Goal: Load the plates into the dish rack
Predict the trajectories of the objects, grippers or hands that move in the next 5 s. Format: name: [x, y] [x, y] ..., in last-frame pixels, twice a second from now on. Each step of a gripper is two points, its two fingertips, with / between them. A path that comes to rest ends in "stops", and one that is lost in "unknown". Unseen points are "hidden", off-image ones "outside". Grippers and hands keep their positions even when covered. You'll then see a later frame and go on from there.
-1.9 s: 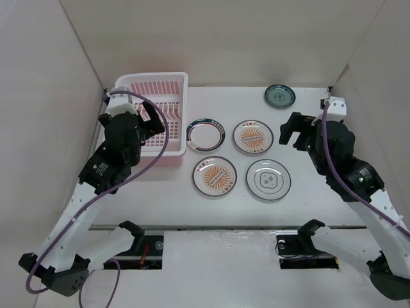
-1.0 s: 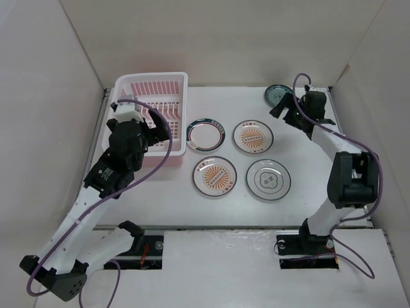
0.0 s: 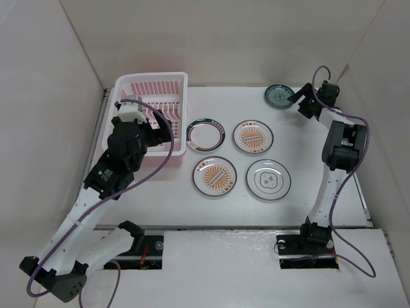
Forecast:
small teal patterned plate: [280, 96] [280, 96] [280, 96] [280, 96] [279, 96] [278, 94] [263, 83] [240, 88] [227, 102] [221, 105] [184, 90]
robot's left gripper: [143, 124]/[170, 121] [143, 124]/[170, 121] [143, 124]/[170, 121] [143, 124]/[170, 121] [142, 124]/[170, 121] [149, 125]/[175, 123] [176, 104]/[201, 105] [196, 102]/[218, 106] [199, 98]/[217, 101] [211, 101]/[212, 102] [186, 91]/[188, 91]
robot's right gripper: [289, 99]/[298, 110] [287, 97]/[295, 108] [287, 97]/[293, 105] [290, 103]/[292, 106] [291, 105]/[291, 105] [288, 107]/[288, 107] [283, 84]/[283, 84] [255, 87]/[255, 87] [242, 99]/[242, 99] [237, 103]/[237, 103] [233, 106]/[245, 104]

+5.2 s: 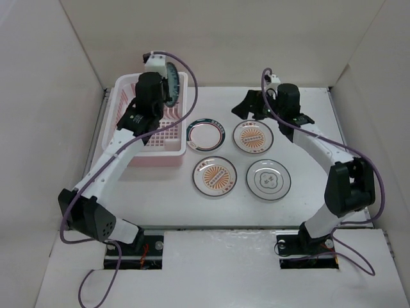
small teal patterned plate: [171, 84] hidden hidden hidden hidden hidden hidden hidden [133, 104] stops
robot's left gripper: [160, 83]/[162, 83] [121, 87]/[123, 87] [115, 87]/[117, 88] [121, 94]/[123, 94] [126, 100]/[127, 100] [125, 102]/[127, 102] [123, 107]/[132, 107] [116, 103]/[134, 102] [116, 58]/[144, 57] [115, 71]/[145, 75] [140, 111]/[163, 111]
robot's right gripper: [232, 110]/[247, 109] [210, 126]/[226, 121] [206, 133]/[223, 127] [206, 134]/[222, 127] [205, 135]/[222, 128] [205, 135]/[222, 128] [205, 135]/[222, 128] [204, 137]/[220, 130] [226, 121]/[242, 119] [216, 116]/[227, 114] [214, 124]/[224, 123]

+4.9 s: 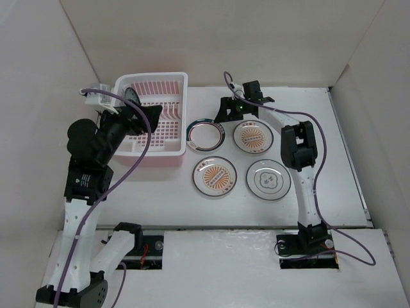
white plate with green and red rim: [206, 135] [206, 135] [205, 135] [206, 132] [224, 115] [224, 97] [217, 106] [212, 102] [163, 77] hidden hidden
robot's left gripper: [137, 105]/[160, 105] [142, 113]/[164, 114] [142, 113]/[165, 114] [144, 116]/[166, 116] [147, 116]/[168, 114] [164, 109]/[183, 106] [190, 105]/[203, 106] [195, 99]/[196, 99] [149, 77]/[150, 77] [131, 91]/[133, 91] [131, 92]/[133, 92]
robot's right gripper: [214, 122]/[225, 121] [213, 127]/[221, 126] [218, 129]/[220, 129] [221, 122]/[221, 122] [239, 105]/[239, 105] [245, 83]/[245, 83] [236, 94]/[236, 94] [227, 96]/[234, 90] [231, 99]/[245, 97] [225, 113]/[239, 109] [220, 119]/[234, 113]

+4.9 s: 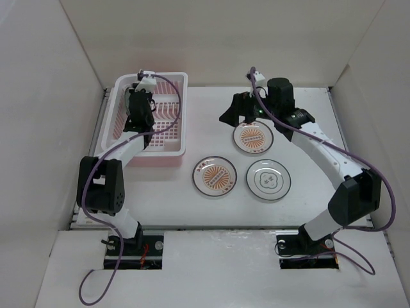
robot's left gripper: [133, 91]/[134, 91] [128, 92]/[129, 92] [130, 95]/[132, 95] [130, 95]/[132, 95] [131, 95]/[132, 95] [133, 99]/[135, 99] [135, 100]/[137, 100] [135, 102]/[142, 103] [134, 99]/[148, 99] [124, 86]/[149, 86] [147, 56]/[175, 56]
robot's right gripper: [220, 118]/[234, 112] [219, 120]/[233, 114] [219, 120]/[233, 114] [219, 120]/[233, 114] [217, 122]/[231, 116] [217, 122]/[231, 116] [217, 123]/[231, 116] [217, 123]/[231, 116] [217, 123]/[230, 117] [231, 118]/[245, 115] [266, 121]/[280, 125]

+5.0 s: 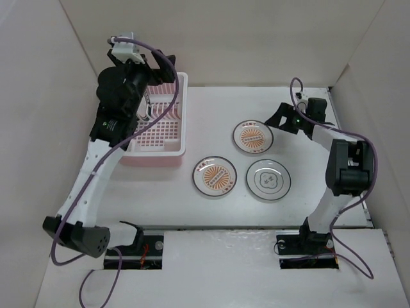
orange sunburst plate: [253, 137] [253, 137] [253, 137] [253, 137] [252, 137] [249, 132] [234, 101] [226, 104] [205, 95] [167, 80] hidden
robot's left gripper: [145, 55]/[174, 56] [152, 72]/[179, 74] [152, 72]/[180, 74] [153, 72]/[180, 75] [154, 72]/[181, 75] [163, 76]/[188, 80] [191, 88]/[211, 94] [203, 96]/[211, 98] [205, 96]/[206, 96] [153, 77]/[154, 77] [145, 88]/[146, 88]
robot's right gripper: [266, 123]/[278, 127] [265, 127]/[275, 133] [266, 131]/[274, 136] [266, 134]/[273, 138] [269, 139]/[270, 139] [266, 131]/[266, 132] [254, 98]/[255, 98] [242, 101]/[242, 101] [239, 101]/[243, 100] [235, 109]/[246, 109] [228, 118]/[240, 116]

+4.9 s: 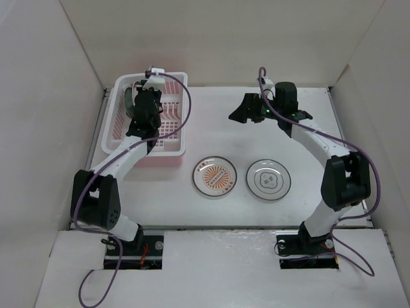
robot's left gripper: [144, 85]/[145, 85] [141, 90]/[142, 91] [142, 97]/[143, 97] [143, 99]/[144, 99] [141, 98]/[145, 98] [135, 97]/[148, 97] [133, 90]/[157, 90] [156, 57]/[186, 60] [162, 58]/[192, 63] [161, 60]/[192, 66] [160, 60]/[190, 66]
robot's right gripper: [229, 117]/[242, 115] [224, 120]/[237, 118] [223, 121]/[236, 118] [222, 122]/[235, 118] [221, 123]/[234, 119] [220, 124]/[232, 120] [220, 127]/[232, 123] [229, 146]/[240, 143] [220, 159]/[228, 156] [217, 166]/[222, 163] [221, 167]/[222, 167]

